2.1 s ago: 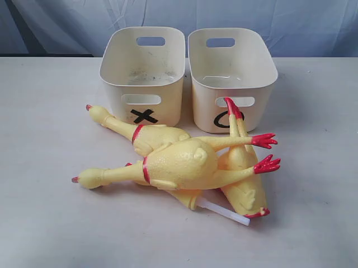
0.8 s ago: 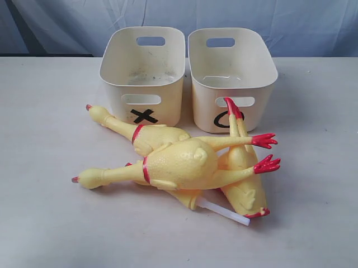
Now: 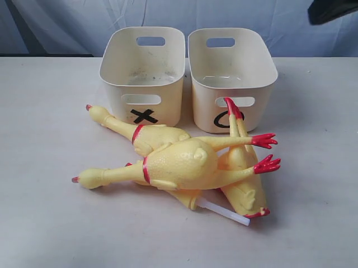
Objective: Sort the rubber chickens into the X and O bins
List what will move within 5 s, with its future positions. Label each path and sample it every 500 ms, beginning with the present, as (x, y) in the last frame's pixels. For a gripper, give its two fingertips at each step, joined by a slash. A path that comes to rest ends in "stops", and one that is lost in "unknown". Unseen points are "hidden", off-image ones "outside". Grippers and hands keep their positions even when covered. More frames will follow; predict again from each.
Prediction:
whole rubber chicken: (177, 166) (177, 166) (177, 166) (178, 166) (184, 166) (136, 88) (206, 16) (294, 15) (275, 18) (237, 19) (229, 36)
headless rubber chicken body: (242, 170) (242, 170) (242, 170) (242, 170) (244, 163) stops
black robot gripper: (312, 23)/(309, 11) (155, 96)/(154, 39) (148, 180)/(142, 139) (162, 190)/(164, 149) (171, 207)/(174, 161) (106, 143)/(120, 91) outside (280, 25)/(256, 16) (254, 18)/(237, 9) (227, 13)/(217, 3) (224, 18)/(214, 6)

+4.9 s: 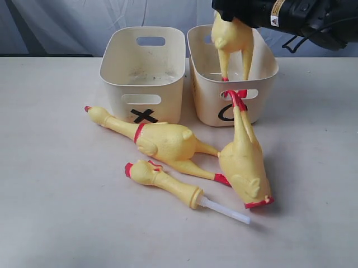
whole rubber chicken: (232, 32) (218, 50) stops
whole rubber chicken: (160, 141) (160, 141) (160, 141) (160, 141) (160, 141) (160, 141) (160, 141) (158, 141) (154, 141) (150, 141) (150, 141)
headless rubber chicken body: (244, 161) (247, 162) (247, 162) (247, 162) (250, 163) (262, 169) (261, 171) (237, 136) (198, 75) (159, 14) (140, 72)
black robot gripper: (224, 18)/(214, 6) outside outside (193, 90)/(194, 83) (209, 121)/(207, 112) (241, 162)/(229, 148) (260, 174)/(245, 157) (243, 139)/(231, 124) (202, 74)/(196, 63) (161, 8)/(162, 1) (133, 12)/(133, 3)

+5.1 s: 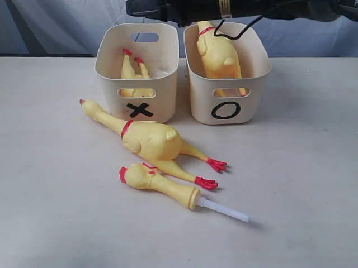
whole rubber chicken: (150, 141) (150, 141) (150, 141) (150, 141) (150, 141) (144, 150) (123, 135) (139, 67) (211, 18) (209, 32) (209, 42)
headless rubber chicken body: (136, 84) (142, 84) (145, 84) stops
rubber chicken head with white tube: (173, 190) (173, 190) (173, 190) (173, 190) (173, 190) (171, 197) (166, 206) stops
black robot gripper: (128, 12)/(128, 3) (124, 81)/(123, 72) (131, 127)/(127, 119) (154, 141)/(145, 131) (163, 149)/(152, 137) (149, 154)/(142, 143) (136, 135)/(128, 125) (151, 72)/(140, 60) (193, 28)/(188, 18) (195, 26)/(192, 17) (205, 54)/(200, 41)

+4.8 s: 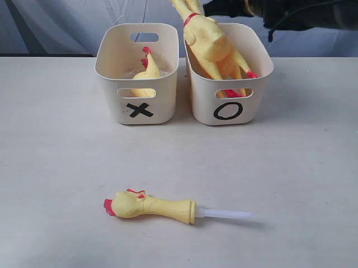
rubber chicken head with white tube: (166, 208) (166, 208) (166, 208) (166, 208) (138, 142) (113, 44) (150, 39) (160, 57) (160, 60) stops
black robot gripper: (206, 15)/(204, 7) (204, 113)/(195, 93) (179, 224)/(177, 198) (179, 247)/(176, 218) (160, 184)/(157, 154) (101, 83)/(98, 43) (119, 30)/(110, 14) (137, 28)/(131, 18) (261, 174)/(211, 140) (345, 188)/(321, 155) outside

